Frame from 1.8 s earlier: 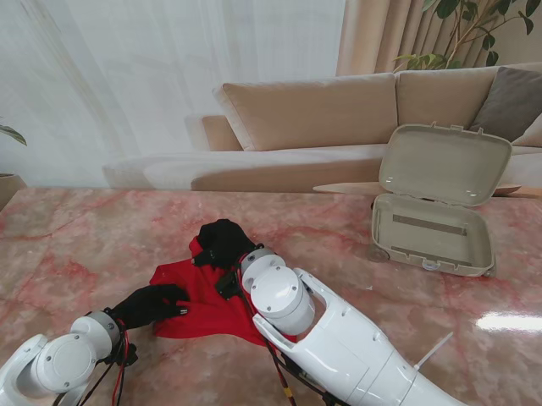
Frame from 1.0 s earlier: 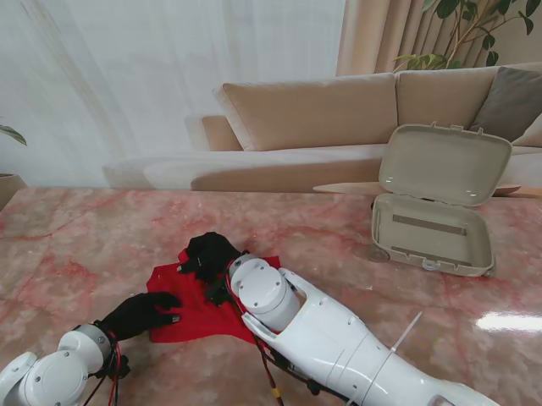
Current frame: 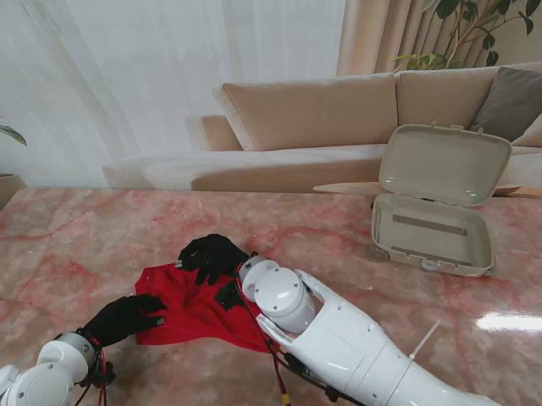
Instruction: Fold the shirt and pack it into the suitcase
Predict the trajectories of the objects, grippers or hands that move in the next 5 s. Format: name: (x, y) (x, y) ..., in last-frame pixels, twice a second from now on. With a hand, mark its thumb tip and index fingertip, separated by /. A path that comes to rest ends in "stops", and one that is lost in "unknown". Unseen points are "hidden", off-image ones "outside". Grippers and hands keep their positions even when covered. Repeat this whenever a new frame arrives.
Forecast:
red shirt: (212, 304) (212, 304) (212, 304) (212, 303) (214, 302) (231, 300) (248, 297) (258, 296) stops
left hand: (162, 321)/(166, 307) (157, 310)/(159, 295) (177, 297)/(179, 282) (183, 313)/(186, 300) (177, 318)/(180, 305) (195, 313)/(199, 301) (213, 309)/(218, 297) (219, 302)/(224, 291) (214, 296)/(217, 284) (196, 297)/(197, 284) (196, 307)/(197, 294)
right hand: (177, 265)/(182, 261) (202, 255)/(207, 253) (242, 278)/(246, 273) (237, 302)/(240, 295) (239, 310)/(244, 304) (262, 305)/(267, 300) (284, 300)/(289, 297) (300, 292)/(307, 289) (313, 281)/(322, 280) (321, 277)/(332, 279) (326, 283)/(340, 286)

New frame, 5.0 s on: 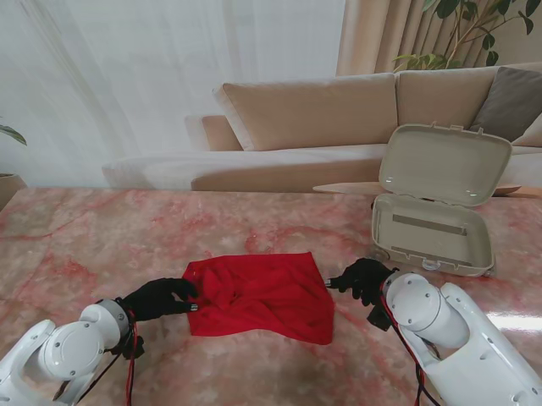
red shirt: (262, 295) (262, 295) (262, 295) (259, 294) (260, 295) (264, 293) (269, 290) (274, 287) (266, 288) (256, 288) (251, 289)
left hand: (196, 307)/(197, 294) (198, 310)/(202, 298) (201, 310)/(204, 298) (202, 309)/(206, 298) (199, 308)/(203, 296) (210, 308)/(215, 297) (222, 308)/(226, 298) (234, 305)/(238, 297) (238, 304)/(242, 295) (236, 304)/(241, 296) (232, 306)/(237, 297)
right hand: (326, 283)/(340, 286) (316, 293)/(333, 294) (305, 295)/(324, 293) (306, 296)/(316, 282) (307, 297)/(315, 280) (309, 288)/(316, 270) (311, 279)/(318, 259) (300, 270)/(308, 251) (274, 271)/(281, 253) (246, 285)/(251, 267) (228, 284)/(234, 267)

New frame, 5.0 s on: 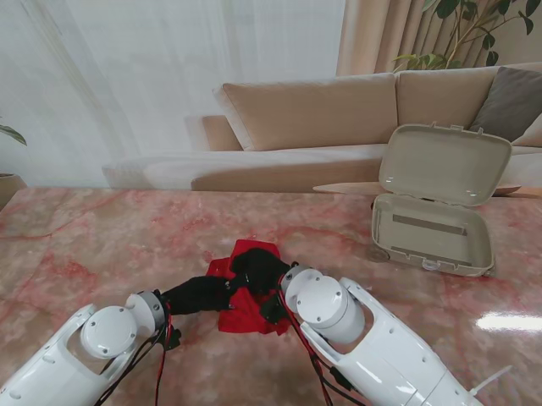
left hand: (232, 306)/(237, 297) (223, 307)/(229, 296) (213, 295)/(218, 283) (203, 283)/(207, 271) (223, 255)/(227, 246) (240, 250)/(248, 233) (242, 262)/(253, 246) (237, 268)/(250, 252) (234, 267)/(247, 252) (235, 258)/(244, 243) (231, 276)/(240, 259)
right hand: (228, 284)/(234, 267) (225, 296)/(229, 278) (223, 296)/(228, 287) (220, 297)/(227, 295) (245, 299)/(251, 298) (242, 309)/(248, 308) (242, 310)/(249, 310) (245, 309)/(251, 310) (251, 310)/(257, 311) (263, 314)/(270, 315) (267, 312)/(274, 315)

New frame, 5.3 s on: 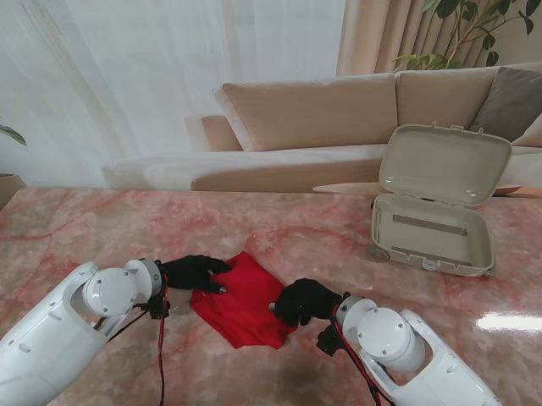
red shirt: (245, 303) (249, 314) (252, 322) (252, 326) (252, 326) (252, 326) (253, 333) stops
left hand: (224, 291)/(231, 268) (224, 313)/(230, 290) (219, 328)/(223, 306) (211, 313)/(215, 294) (235, 302)/(240, 287) (242, 315)/(248, 302) (242, 330)/(249, 316) (233, 306)/(239, 290) (218, 291)/(224, 274) (212, 287)/(215, 271) (209, 280)/(211, 263)
right hand: (271, 306)/(278, 310) (279, 300)/(286, 304) (286, 293)/(293, 296) (291, 281)/(297, 282) (276, 285)/(282, 286) (266, 301)/(272, 302) (270, 321)/(276, 323) (280, 298)/(286, 296) (315, 245)/(322, 234) (349, 228)/(357, 207) (367, 232)/(372, 209)

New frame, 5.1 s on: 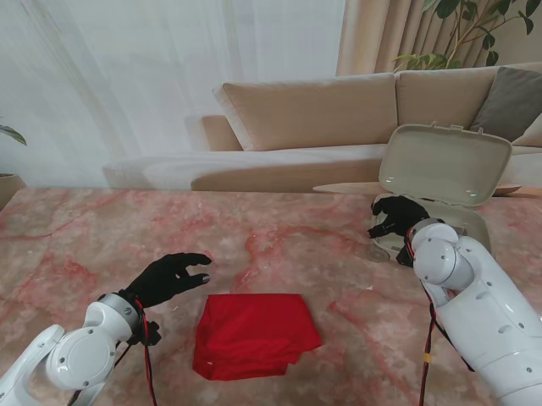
small beige suitcase: (438, 203) (438, 203) (438, 203) (441, 202) (437, 204) (414, 209) (381, 213) (355, 213) (329, 211) (311, 209) (293, 208)
left hand: (208, 278)/(210, 261) (209, 277)/(211, 261) (210, 276)/(212, 260) (211, 278)/(213, 262) (210, 281)/(213, 265) (209, 285)/(211, 269) (207, 289)/(210, 273) (207, 290)/(209, 275) (205, 292)/(208, 277) (204, 293)/(207, 278) (201, 296)/(204, 281)
right hand: (369, 233)/(374, 211) (373, 242)/(377, 221) (377, 250)/(380, 230) (377, 250)/(379, 232) (372, 253)/(374, 237) (346, 262)/(349, 245) (313, 270)/(316, 254) (286, 271)/(289, 255) (265, 273)/(267, 258) (250, 275)/(252, 260) (234, 275)/(234, 260)

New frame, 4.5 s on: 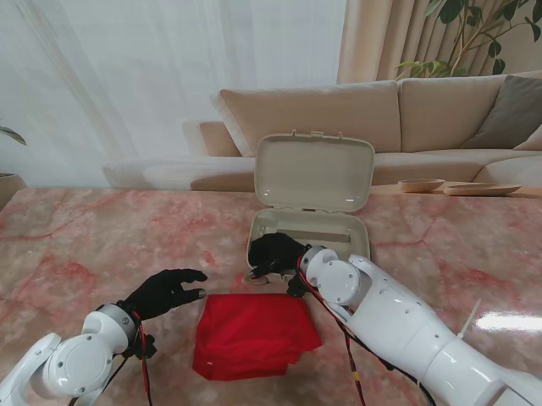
small beige suitcase: (311, 209) (293, 208) (284, 206) stops
left hand: (204, 293)/(207, 278) (201, 296)/(204, 281) (200, 297)/(202, 282) (200, 297)/(202, 284) (200, 298)/(202, 284) (200, 297)/(202, 283) (208, 296)/(211, 281) (228, 293)/(232, 278) (238, 300)/(244, 284) (243, 308)/(250, 293) (245, 314)/(253, 299)
right hand: (250, 275)/(252, 260) (234, 275)/(234, 260) (224, 271)/(224, 258) (226, 270)/(226, 257) (226, 269)/(226, 257) (226, 260)/(227, 249) (237, 262)/(238, 251) (265, 282)/(267, 270) (269, 298)/(271, 286) (269, 313)/(272, 302) (274, 324)/(277, 313)

